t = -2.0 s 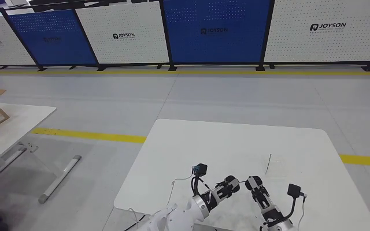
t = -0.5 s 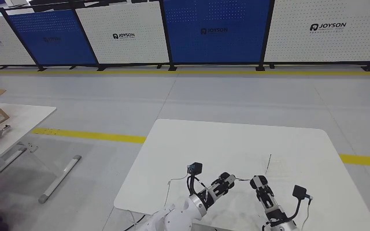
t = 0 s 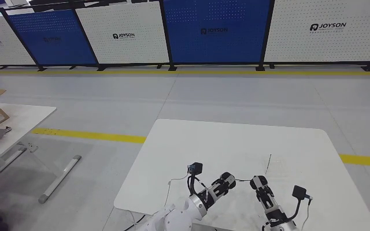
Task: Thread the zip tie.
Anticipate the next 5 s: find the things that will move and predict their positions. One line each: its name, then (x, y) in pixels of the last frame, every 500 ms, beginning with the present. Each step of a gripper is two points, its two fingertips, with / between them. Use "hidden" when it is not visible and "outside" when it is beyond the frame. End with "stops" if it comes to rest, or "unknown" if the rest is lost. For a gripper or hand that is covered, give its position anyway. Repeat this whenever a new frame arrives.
black zip tie: (249, 180) (249, 180) (249, 180) (249, 180) (240, 166) (237, 163) (237, 163) (243, 170) (247, 174) (251, 175) (252, 177)
black zip tie: (230, 179) (231, 180) (231, 179) (231, 179) (223, 169) (219, 167) (219, 166) (224, 172) (228, 175) (231, 176) (233, 178)
robot's left gripper: (235, 175)/(235, 175) (235, 176)/(236, 176) (235, 176)/(236, 176) (235, 176)/(236, 176) (226, 165)/(226, 165) (223, 162)/(223, 161) (222, 162)/(222, 161) (229, 168)/(229, 168) (234, 172)/(234, 172) stops
robot's right gripper: (254, 176)/(254, 176) (253, 175)/(253, 175) (253, 175)/(253, 175) (251, 175)/(252, 176) (249, 179)/(256, 182) (249, 179)/(261, 180) (242, 182)/(262, 180) (235, 187)/(260, 181) (235, 184)/(260, 180) (230, 186)/(254, 180) (233, 182)/(245, 179)

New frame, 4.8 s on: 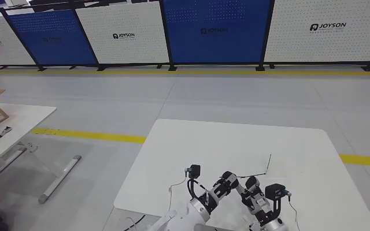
black zip tie: (251, 176) (253, 178) (254, 180) (253, 181) (249, 181) (247, 182) (245, 184) (242, 184) (240, 185) (240, 186) (233, 180)
black zip tie: (232, 177) (234, 179) (236, 180) (236, 181) (237, 181) (238, 182) (239, 183) (239, 184) (239, 186) (239, 187) (232, 181)
robot's left gripper: (236, 173)/(236, 173) (238, 176)/(238, 176) (239, 177)/(240, 177) (240, 178)/(240, 177) (244, 178)/(244, 178) (246, 180)/(246, 180) (245, 180)/(245, 180) (245, 181)/(245, 181) (245, 183)/(245, 183) (246, 185)/(247, 185) (237, 175)/(237, 175)
robot's right gripper: (233, 183)/(250, 178) (234, 181)/(245, 178) (237, 180)/(244, 178) (240, 179)/(243, 178) (241, 179)/(241, 179) (240, 180)/(240, 179) (239, 180)/(239, 180) (239, 180)/(239, 180) (239, 180)/(239, 180) (239, 180)/(239, 180) (235, 183)/(250, 178)

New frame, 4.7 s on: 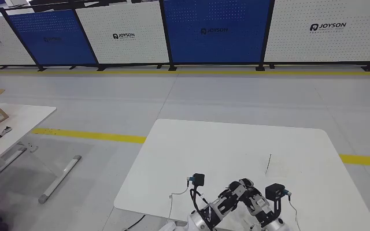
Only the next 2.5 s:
black zip tie: (240, 186) (228, 177) (216, 168) (205, 161) (197, 156) (193, 155)
black zip tie: (239, 187) (227, 178) (215, 169) (204, 162) (196, 157) (192, 156)
robot's left gripper: (245, 184)/(245, 184) (229, 168)/(229, 168) (215, 162)/(215, 162) (210, 158)/(210, 158) (195, 151)/(195, 151) (192, 150)/(192, 150)
robot's right gripper: (239, 180)/(239, 179) (237, 186)/(257, 178) (260, 186)/(279, 181) (268, 181)/(284, 179) (323, 177)/(326, 184) (324, 177)/(326, 184)

